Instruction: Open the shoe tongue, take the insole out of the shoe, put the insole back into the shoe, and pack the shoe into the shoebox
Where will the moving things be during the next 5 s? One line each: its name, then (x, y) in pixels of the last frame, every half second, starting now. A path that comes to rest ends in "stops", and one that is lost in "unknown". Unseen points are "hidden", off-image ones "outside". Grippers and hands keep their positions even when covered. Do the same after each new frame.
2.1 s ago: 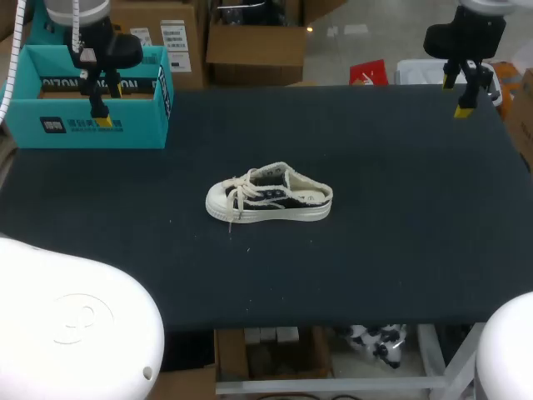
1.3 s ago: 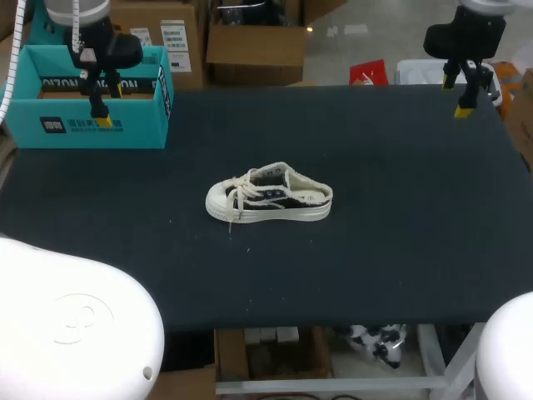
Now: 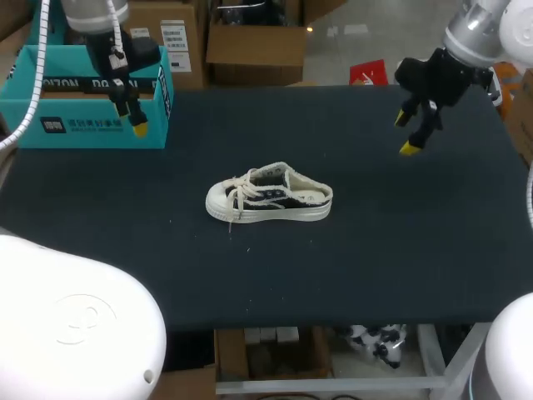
robot's left gripper: (133, 118) (164, 130) (182, 145) (195, 141) (215, 149) (225, 153) (230, 155) (232, 156) (250, 160) (273, 167) (276, 175)
robot's right gripper: (404, 134) (378, 160) (351, 183) (339, 189) (330, 194) (328, 198) (318, 201) (312, 200) stops

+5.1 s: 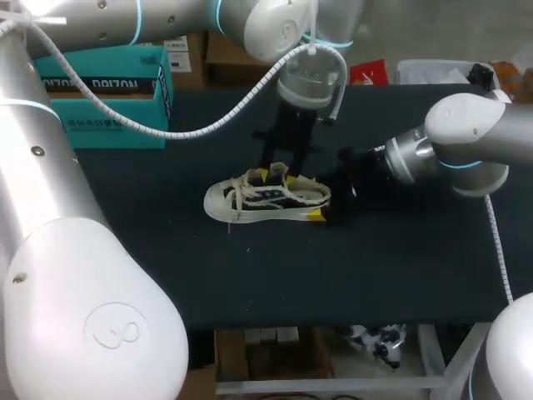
robot's left gripper: (275, 175) (273, 171) (239, 168) (219, 175) (222, 173) (241, 149) (249, 148) (265, 156) (267, 171) (270, 188) (271, 204)

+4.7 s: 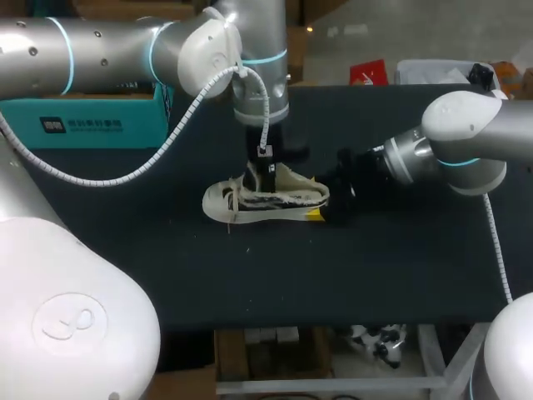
robot's left gripper: (271, 195) (268, 205) (269, 209) (272, 208) (275, 208) (275, 202) (277, 194) (278, 192) (280, 192) (290, 190) (293, 184)

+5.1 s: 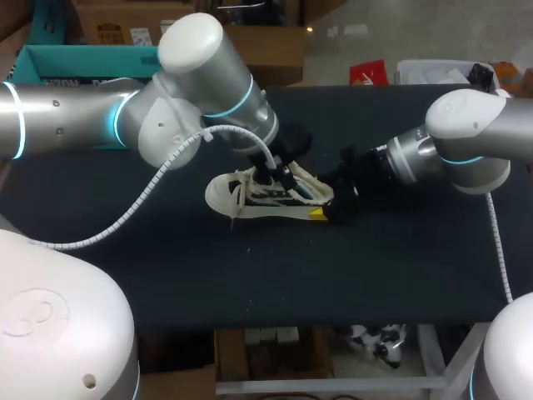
blue and white insole: (273, 193) (278, 187) (288, 173) (297, 152) (299, 134) (275, 134) (232, 147) (189, 160) (173, 170) (172, 173) (187, 162)
robot's left gripper: (292, 182) (290, 175) (291, 166) (287, 141) (292, 122) (263, 116) (208, 129) (174, 146) (164, 156) (162, 159) (176, 149)
robot's right gripper: (313, 200) (312, 200) (312, 200) (312, 200) (318, 197) (335, 174) (309, 152) (286, 154) (279, 164) stops

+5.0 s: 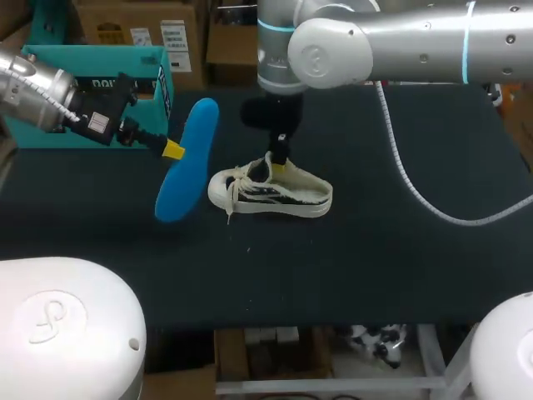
black and white canvas shoe: (270, 189) (270, 191) (268, 197) (266, 203) stops
blue and white insole: (187, 162) (206, 128) (211, 121) (217, 113) (222, 115) (227, 118) (236, 119) (245, 121) (253, 123) (252, 134) (252, 156)
robot's left gripper: (176, 149) (192, 117) (201, 100) (200, 102) (203, 104) (211, 104) (219, 110) (235, 116) (229, 112) (229, 118) (229, 154)
robot's right gripper: (282, 165) (286, 169) (283, 187) (284, 189) (291, 190) (300, 184) (314, 181) (321, 179) (319, 180) (321, 181) (314, 183)

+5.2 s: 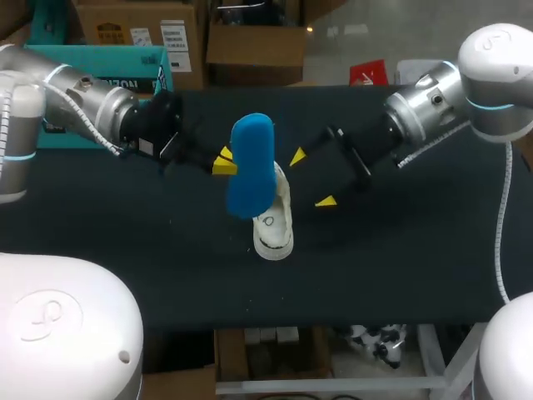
blue and white insole: (252, 167) (262, 175) (271, 183) (278, 189) (279, 190) (279, 196) (280, 207) (281, 213) stops
robot's left gripper: (231, 162) (242, 172) (252, 176) (262, 187) (260, 188) (259, 193) (228, 169) (220, 161) (219, 158) (226, 154) (229, 177)
robot's right gripper: (310, 185) (303, 183) (290, 200) (284, 205) (291, 210) (291, 211) (293, 211) (291, 211) (290, 213) stops

